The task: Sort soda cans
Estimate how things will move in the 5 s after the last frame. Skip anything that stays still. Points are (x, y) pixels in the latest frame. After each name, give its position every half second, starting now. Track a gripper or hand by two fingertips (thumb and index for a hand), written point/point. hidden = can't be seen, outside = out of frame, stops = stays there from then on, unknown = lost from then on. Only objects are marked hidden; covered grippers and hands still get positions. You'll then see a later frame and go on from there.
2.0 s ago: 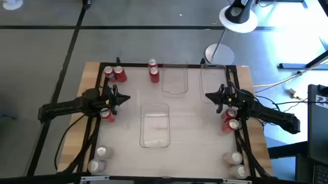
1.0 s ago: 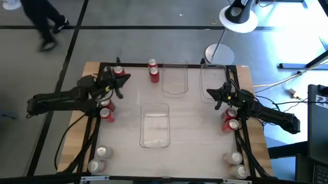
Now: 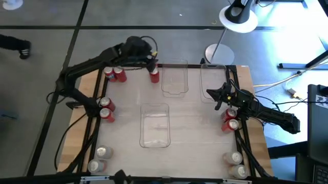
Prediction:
red soda can: (154, 75) (154, 75) (154, 75) (154, 75) (154, 75) (154, 75) (154, 75) (154, 75) (157, 71) (161, 63) (167, 58)
robot's left gripper: (152, 53)/(158, 60) (152, 60)/(159, 66) (151, 65)/(159, 71) (151, 68)/(158, 73) (152, 69)/(159, 75) (152, 69)/(158, 75) (150, 69)/(159, 77) (153, 69)/(161, 75) (152, 71)/(159, 76) (153, 59)/(160, 65) (162, 50)/(170, 57)

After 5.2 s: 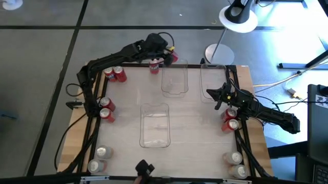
red soda can: (171, 56) (168, 64) (166, 67) stops
hand on the left: (145, 181)/(140, 176) (148, 177)/(144, 171) (148, 175)/(145, 169) (148, 174)/(143, 167) (149, 174)/(142, 166) (133, 182)/(127, 176) outside outside outside outside outside
robot's left gripper: (165, 49)/(172, 55) (164, 59)/(171, 65) (164, 61)/(170, 67) (164, 63)/(170, 69) (163, 62)/(170, 69) (152, 54)/(160, 62) (131, 57)/(139, 66) (122, 55)/(131, 65) (115, 59)/(124, 68) (114, 65)/(123, 73) (115, 67)/(123, 74)

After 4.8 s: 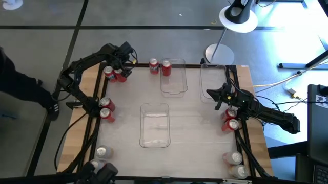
red soda can: (120, 74) (120, 74) (120, 74) (125, 69) (146, 69) (164, 76) (176, 77) (181, 75) (179, 73) (178, 71) (179, 70)
robot's left gripper: (115, 66)/(123, 73) (116, 70)/(124, 77) (117, 72)/(124, 77) (122, 65)/(129, 71) (144, 65)/(149, 73) (160, 70)/(164, 79) (174, 72)/(177, 81) (177, 70)/(179, 79) (180, 67)/(182, 76) (177, 62)/(181, 70) (178, 64)/(184, 71)
robot's right gripper: (207, 91)/(207, 91) (207, 91)/(207, 91) (207, 91)/(207, 91) (207, 91)/(207, 90) (213, 85)/(213, 84) (207, 83)/(207, 82) (194, 77)/(194, 76) (189, 75)/(189, 75) (183, 82)/(183, 81) (196, 77)/(196, 76) (197, 78)/(197, 78)

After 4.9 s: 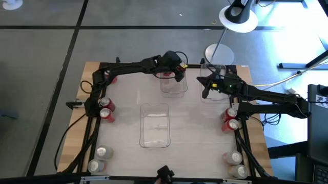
hand on the left: (163, 183)/(159, 178) (164, 179)/(159, 174) (164, 178)/(159, 173) (163, 178)/(157, 174) (163, 178)/(157, 173) (161, 177)/(156, 172) (156, 180)/(150, 175) outside outside outside outside
robot's left gripper: (178, 64)/(184, 71) (176, 64)/(182, 70) (176, 65)/(182, 71) (173, 67)/(180, 73) (174, 66)/(181, 72) (173, 68)/(180, 76) (169, 64)/(177, 73) (162, 65)/(169, 75) (140, 70)/(148, 82) (125, 80)/(134, 90) (113, 86)/(123, 95)

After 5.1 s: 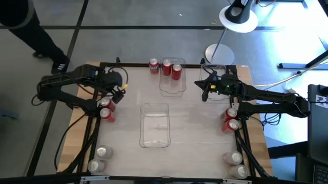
dark red soda can: (108, 105) (108, 105) (108, 105) (108, 105) (109, 104) (119, 96) (141, 85) (160, 85) (168, 84) (170, 83) (169, 78)
robot's left gripper: (110, 87)/(120, 96) (103, 95)/(112, 105) (101, 97)/(110, 106) (103, 98)/(111, 107) (104, 98)/(109, 106) (113, 90)/(119, 98) (133, 78)/(137, 86) (154, 79)/(157, 88) (162, 79)/(164, 88) (167, 74)/(170, 83) (167, 68)/(171, 76)
robot's right gripper: (195, 83)/(195, 82) (195, 83)/(195, 82) (195, 82)/(195, 82) (195, 82)/(195, 82) (195, 82)/(195, 82) (194, 80)/(194, 80) (183, 80)/(183, 80) (180, 79)/(180, 79) (180, 79)/(180, 78) (176, 83)/(176, 83) (181, 79)/(181, 79)

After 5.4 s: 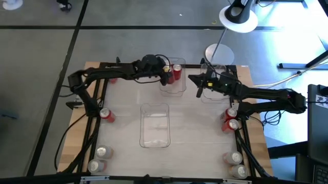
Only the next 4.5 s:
robot's left gripper: (168, 67)/(173, 74) (166, 70)/(171, 77) (164, 68)/(170, 76) (165, 65)/(171, 74) (156, 66)/(162, 76) (155, 68)/(161, 78) stops
robot's right gripper: (188, 76)/(189, 76) (188, 78)/(189, 78) (188, 78)/(189, 78) (188, 79)/(188, 78) (192, 81)/(193, 79) (214, 96)/(222, 87) (221, 105)/(230, 98) (225, 114)/(235, 107) (225, 115)/(234, 108) (226, 117)/(234, 110)

